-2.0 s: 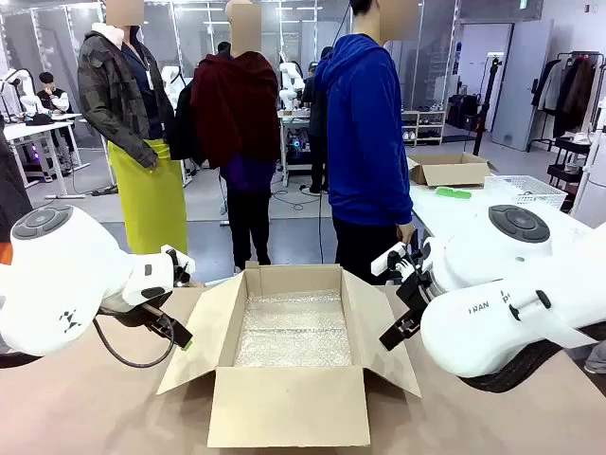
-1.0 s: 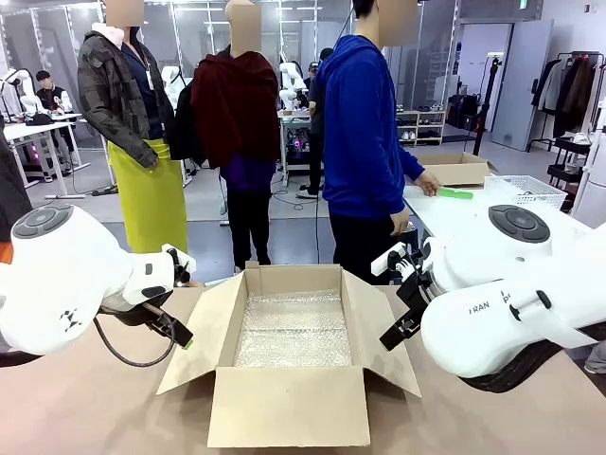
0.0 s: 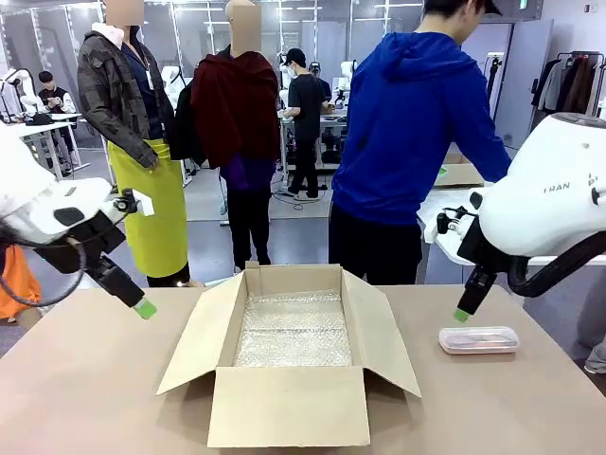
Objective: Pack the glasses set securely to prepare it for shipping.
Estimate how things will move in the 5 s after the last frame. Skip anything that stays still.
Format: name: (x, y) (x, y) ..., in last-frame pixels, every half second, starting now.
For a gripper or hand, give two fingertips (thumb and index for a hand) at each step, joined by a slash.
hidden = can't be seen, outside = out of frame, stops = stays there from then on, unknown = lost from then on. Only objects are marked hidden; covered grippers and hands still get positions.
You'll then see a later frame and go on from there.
pink glasses case with clear lid: (479, 340) (479, 340) (479, 340) (479, 340) (479, 340) (479, 340) (479, 341) (479, 318) (460, 277) (371, 262) (310, 273)
green glasses case with clear lid: hidden hidden hidden hidden hidden (420, 161) (420, 174) (433, 175) (434, 174) hidden hidden
hand on the left: outside outside (439, 143)/(439, 151) (432, 149)/(437, 158) (432, 155)/(436, 165) (426, 166)/(426, 175) (419, 174)/(419, 184) (424, 172)/(426, 185) (430, 169)/(433, 181) outside outside
hand on the right: outside outside outside (412, 159)/(417, 163) (411, 162)/(417, 166) (419, 151)/(423, 157) (419, 163)/(426, 169) (438, 165)/(445, 174) (440, 163)/(446, 173) outside outside
robot's left gripper: (152, 315)/(133, 297) (146, 294)/(137, 275) stops
robot's right gripper: (473, 291)/(457, 318) (468, 296)/(476, 326) (470, 298)/(480, 327) (477, 311)/(493, 340) (483, 326)/(500, 353) (480, 331)/(497, 359) (479, 343)/(489, 360) (478, 322)/(489, 340) (458, 278)/(466, 296) (372, 262)/(372, 278) (314, 274)/(310, 289)

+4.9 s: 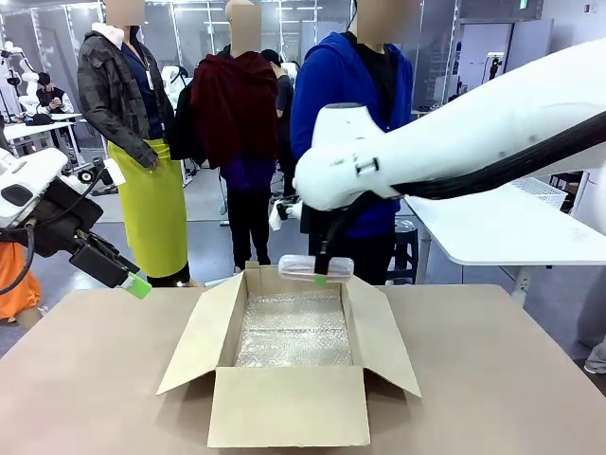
pink glasses case with clear lid: (316, 268) (287, 293) (283, 307) (281, 315) stops
robot's right gripper: (321, 269)/(318, 285) (293, 293)/(289, 308) (290, 306)/(284, 324) (313, 293)/(309, 313) (313, 294)/(309, 314) (313, 294)/(309, 313) (313, 294)/(309, 313) (317, 276)/(312, 296) (358, 240)/(339, 255) (412, 263)/(383, 278) (454, 275)/(425, 288)

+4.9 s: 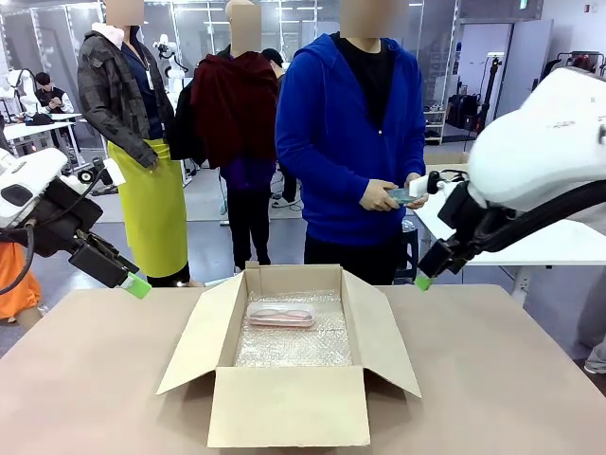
hand on the left: (397, 187)/(399, 207) (397, 187)/(399, 207) (397, 187)/(399, 207) (397, 187)/(399, 207) (397, 187)/(399, 207) (397, 187)/(399, 207) (397, 187)/(399, 207) (400, 187)/(401, 206) (402, 188)/(403, 206) (401, 197)/(403, 208) (403, 200)/(407, 210)
hand on the right: (412, 191)/(407, 207) (413, 191)/(407, 207) (413, 191)/(407, 207) (413, 191)/(407, 207) (413, 191)/(407, 207) (413, 191)/(407, 207) (413, 191)/(408, 207) (415, 191)/(409, 207) (417, 191)/(412, 207) (421, 191)/(415, 207) (428, 193)/(422, 208)

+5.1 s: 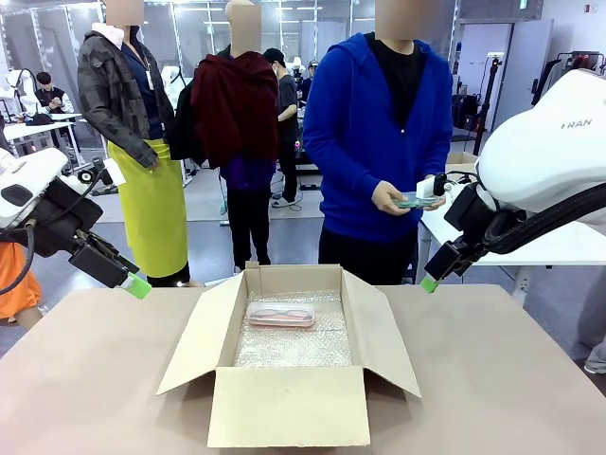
green glasses case with clear lid: (415, 201) (411, 203) (416, 201) (434, 246) (453, 290) (462, 314) (464, 323) (467, 332) stops
hand on the left: (405, 199)/(409, 210) (403, 203)/(405, 214) (418, 210)/(417, 223) (428, 255)/(435, 265) (438, 299)/(453, 306) (429, 305)/(441, 311) (408, 285)/(410, 291) (386, 265)/(379, 271) (409, 241)/(405, 250) (428, 219)/(430, 230) (428, 206)/(429, 218)
hand on the right: (430, 193)/(424, 209) (429, 196)/(421, 210) (427, 194)/(421, 209) (415, 204)/(412, 216) (403, 214)/(403, 222) (399, 220)/(402, 227) (400, 223)/(405, 230) (401, 226)/(408, 233) (414, 215)/(421, 220) (420, 201)/(427, 205) (415, 179)/(421, 182)
robot's right gripper: (455, 275)/(426, 289) (455, 275)/(426, 289) (455, 275)/(426, 289) (455, 275)/(426, 289) (455, 275)/(426, 289) (455, 275)/(426, 289) (455, 275)/(426, 289) (455, 275)/(426, 289) (476, 280)/(440, 287) (496, 294)/(456, 297) (497, 319)/(459, 322)

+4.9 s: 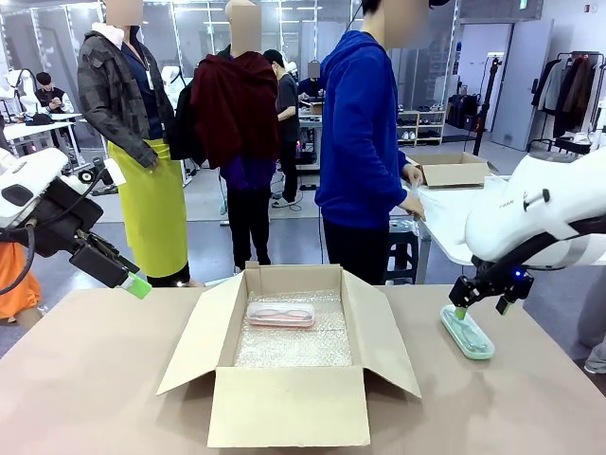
green glasses case with clear lid: (467, 332) (467, 332) (467, 332) (468, 331) (439, 317) (390, 295) (341, 272) (328, 296) (314, 319) (301, 343) (301, 347)
hand on the left: (421, 209)/(424, 221) (454, 194)/(450, 207) (479, 212)/(480, 222) (485, 219)/(487, 228) (481, 217)/(481, 226) (480, 213)/(478, 222) (478, 209)/(475, 219) (478, 182)/(478, 191) (477, 155)/(480, 162) (476, 128)/(483, 134) (489, 97)/(490, 106)
hand on the right: (414, 181)/(419, 185) (422, 170)/(428, 173) (452, 187)/(458, 189) (465, 195)/(472, 196) (464, 194)/(471, 196) (461, 191)/(468, 193) (457, 189)/(465, 191) outside outside outside outside
robot's right gripper: (499, 315)/(460, 318) (491, 331)/(453, 335) (483, 333)/(448, 334) (470, 336)/(451, 336) (473, 321)/(448, 322) (442, 275)/(428, 284) (339, 272)/(330, 287) (300, 297)/(293, 313) (289, 328)/(282, 345) (299, 333)/(292, 358) (301, 329)/(293, 356)

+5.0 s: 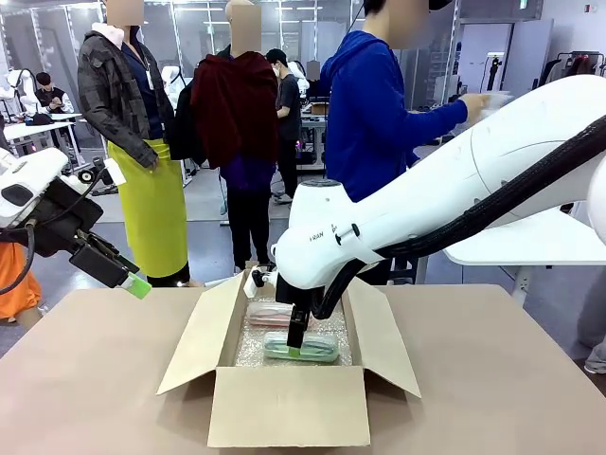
hand on the left: (489, 97)/(490, 106) (491, 78)/(490, 85) outside outside outside outside outside outside (446, 184)/(447, 193) (444, 202)/(441, 213) (445, 201)/(443, 211)
robot's left gripper: (146, 293)/(138, 274) (146, 293)/(138, 274) (146, 293)/(138, 274) (146, 293)/(138, 274) (146, 293)/(138, 273) (146, 293)/(138, 274) (146, 293)/(137, 274) (147, 293)/(138, 274) (147, 293)/(138, 274) (146, 292)/(137, 275) (127, 280)/(115, 289)
robot's right gripper: (301, 329)/(293, 356) (301, 328)/(293, 355) (300, 329)/(292, 355) (301, 327)/(293, 353) (334, 272)/(320, 297) (413, 272)/(388, 291) (457, 269)/(426, 285) (461, 267)/(430, 283) stops

